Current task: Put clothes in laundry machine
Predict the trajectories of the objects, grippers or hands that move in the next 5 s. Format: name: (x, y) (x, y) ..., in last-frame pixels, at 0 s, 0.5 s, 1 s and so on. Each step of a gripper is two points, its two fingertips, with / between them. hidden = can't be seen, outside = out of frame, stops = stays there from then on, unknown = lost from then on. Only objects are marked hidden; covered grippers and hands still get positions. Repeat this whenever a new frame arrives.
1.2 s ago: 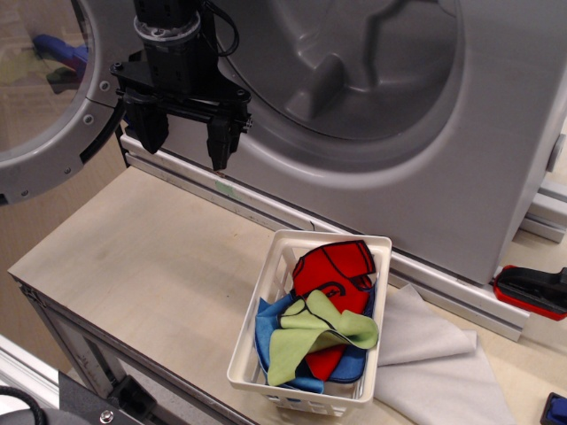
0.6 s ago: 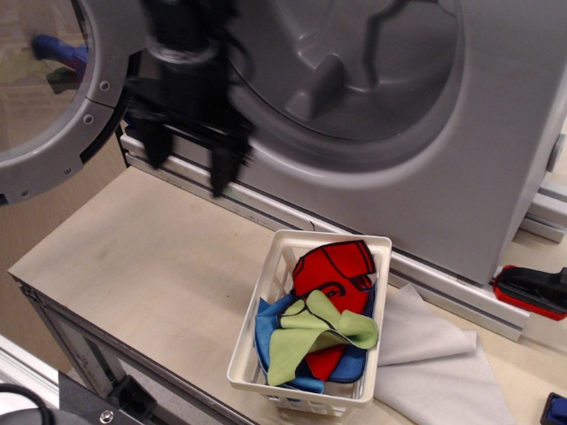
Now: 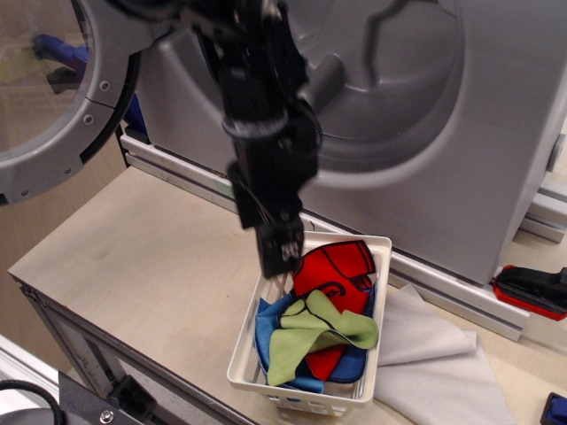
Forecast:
white plastic basket: (313, 324) (314, 326) (316, 327) (320, 326) (322, 316) (323, 309) stops
green cloth: (316, 335) (318, 338) (321, 341) (328, 342) (325, 302) (315, 234) (296, 139) (275, 54) (275, 19) (299, 25) (312, 27)
red garment with black trim: (332, 297) (333, 299) (334, 302) (336, 305) (328, 286) (329, 255) (336, 199) (331, 110) (332, 55) (350, 51) (361, 51)
bright blue cloth: (283, 344) (286, 348) (288, 352) (296, 356) (300, 342) (299, 305) (297, 245) (287, 180) (285, 145) (299, 141) (299, 138)
dark blue garment: (351, 343) (351, 346) (352, 349) (353, 347) (350, 313) (343, 249) (328, 152) (309, 56) (309, 12) (329, 14) (338, 15)
black robot gripper: (247, 228)/(269, 277) (274, 276)/(297, 324) (301, 323)/(324, 372) (327, 358)/(340, 383) (325, 326)/(334, 340) (314, 264)/(323, 276) (301, 173)/(311, 183) (286, 78)/(295, 86) (289, 32)/(299, 38) (315, 32)/(327, 38) (324, 25)/(340, 33)

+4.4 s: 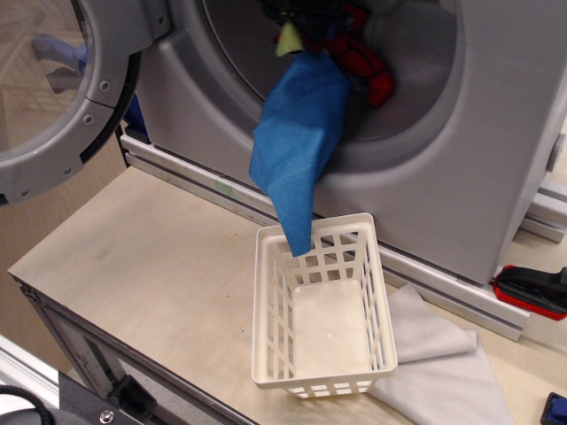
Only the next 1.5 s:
green cloth: (297, 25) (310, 26) (316, 37) (313, 59)
red garment with black trim: (348, 50) (359, 51) (364, 54) (360, 61)
bright blue cloth: (299, 142) (299, 139) (296, 146) (289, 167)
dark blue garment: (328, 13) (336, 15) (340, 23) (338, 40)
black robot gripper: (314, 33)/(324, 39) (322, 27)/(338, 34) (305, 42)/(333, 52) (251, 89)/(302, 105)

